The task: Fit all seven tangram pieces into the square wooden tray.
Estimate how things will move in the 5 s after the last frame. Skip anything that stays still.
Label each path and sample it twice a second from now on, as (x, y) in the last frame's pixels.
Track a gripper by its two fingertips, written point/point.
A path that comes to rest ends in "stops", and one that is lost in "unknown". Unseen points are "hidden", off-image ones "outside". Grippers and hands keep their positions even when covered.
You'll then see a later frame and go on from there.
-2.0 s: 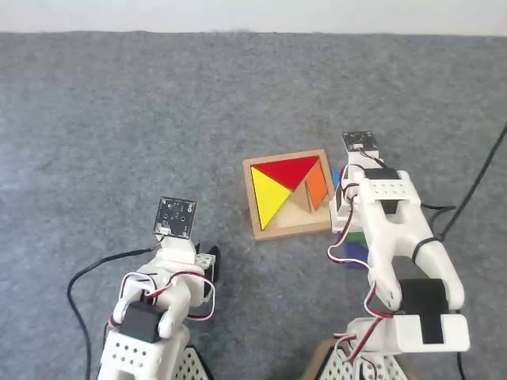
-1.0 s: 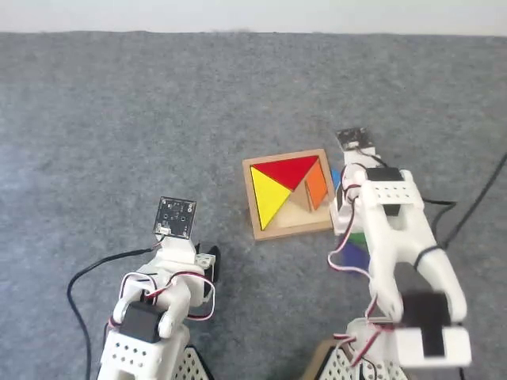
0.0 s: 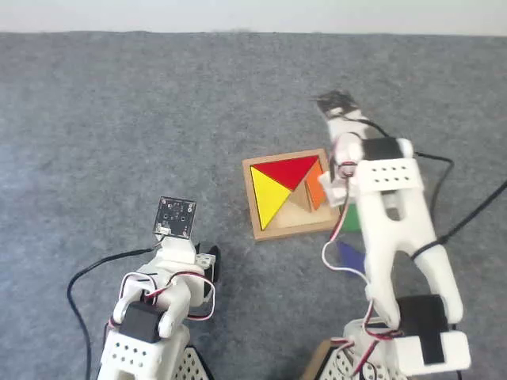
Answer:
green square piece: (354, 218) (355, 218) (353, 219) (355, 237) (360, 241) hidden hidden hidden hidden hidden hidden
right gripper: (342, 200)/(371, 192) (345, 205)/(374, 199) (339, 209)/(368, 203) (343, 227)/(372, 221) (347, 239)/(375, 233) (346, 239)/(373, 232) (331, 230)/(356, 221) (294, 211)/(316, 197) (284, 217)/(305, 201) (286, 214)/(308, 198) (288, 210)/(310, 195)

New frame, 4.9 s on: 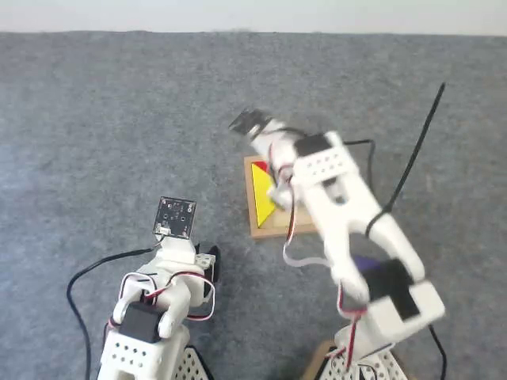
right gripper: (288, 210)/(310, 195) (288, 211)/(309, 195) (287, 212)/(308, 196) (286, 213)/(307, 196) (282, 220)/(306, 202) (287, 215)/(311, 197) (325, 219)/(352, 206) (347, 232)/(374, 221) (348, 259)/(375, 245) (344, 262)/(371, 249) (340, 266)/(367, 253)

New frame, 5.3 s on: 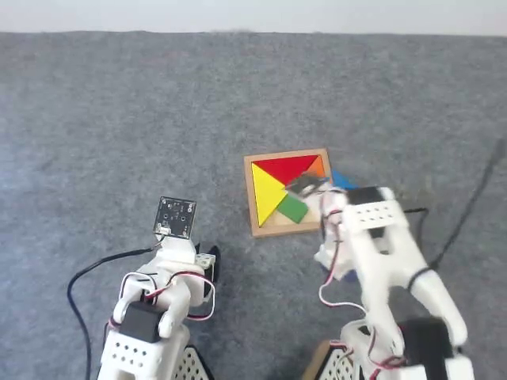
dark blue triangle piece: (353, 264) (355, 266) (372, 269) (372, 269) (379, 265) (387, 261) (421, 237) (428, 232) (428, 233) (424, 241) hidden
right gripper: (338, 268)/(365, 255) (341, 265)/(371, 253) (383, 228)/(414, 224) (362, 264)/(391, 254) (366, 265)/(396, 258) (370, 266)/(401, 261) (439, 224)/(468, 228) (450, 223)/(478, 229) (445, 234)/(474, 238) (438, 253)/(466, 254) (389, 228)/(418, 228)

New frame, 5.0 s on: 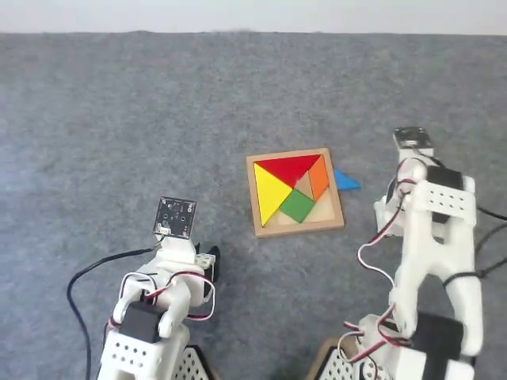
right gripper: (389, 228)/(418, 228) (412, 235)/(440, 238) (435, 241)/(462, 248) (435, 233)/(463, 230) (440, 232)/(470, 222) (459, 245)/(486, 235) (470, 258)/(494, 246) (474, 257)/(498, 249) (457, 259)/(483, 256) (428, 260)/(457, 260) (427, 250)/(455, 254)

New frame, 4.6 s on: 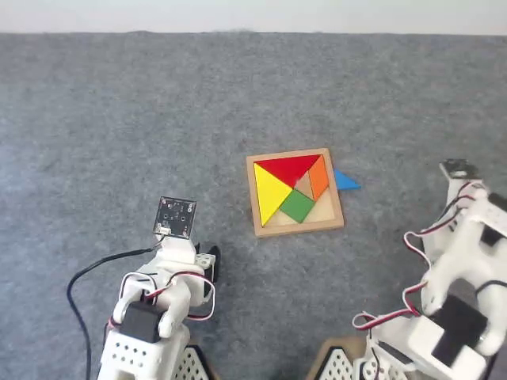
dark blue triangle piece: hidden hidden hidden (448, 244) (431, 233) (428, 226) (428, 226) (428, 226) (428, 226) (427, 228) (423, 233)
right gripper: (432, 253)/(460, 255) (425, 249)/(454, 254) (429, 244)/(457, 251) (434, 241)/(459, 249) (417, 230)/(443, 238) (417, 203)/(444, 210) (417, 201)/(444, 207) (420, 212)/(447, 220) (419, 212)/(446, 220) (418, 215)/(445, 223) (415, 221)/(441, 229)

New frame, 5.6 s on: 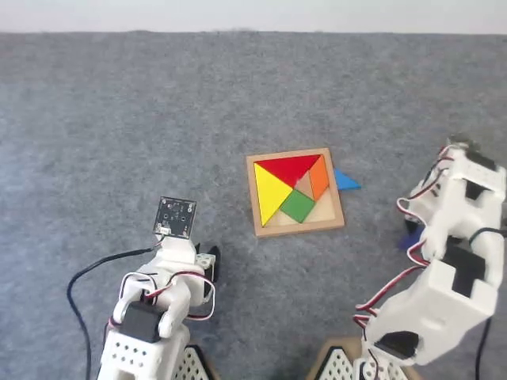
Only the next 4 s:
dark blue triangle piece: (418, 238) (418, 239) (415, 241) (411, 244) (409, 246) (409, 247) (409, 247) (414, 250) (418, 247)
right gripper: (411, 228)/(437, 237) (407, 227)/(433, 239) (405, 229)/(430, 243) (402, 231)/(427, 248) (401, 233)/(425, 252) (402, 235)/(425, 254) (403, 237)/(425, 256) (407, 241)/(427, 259) (409, 236)/(432, 251)

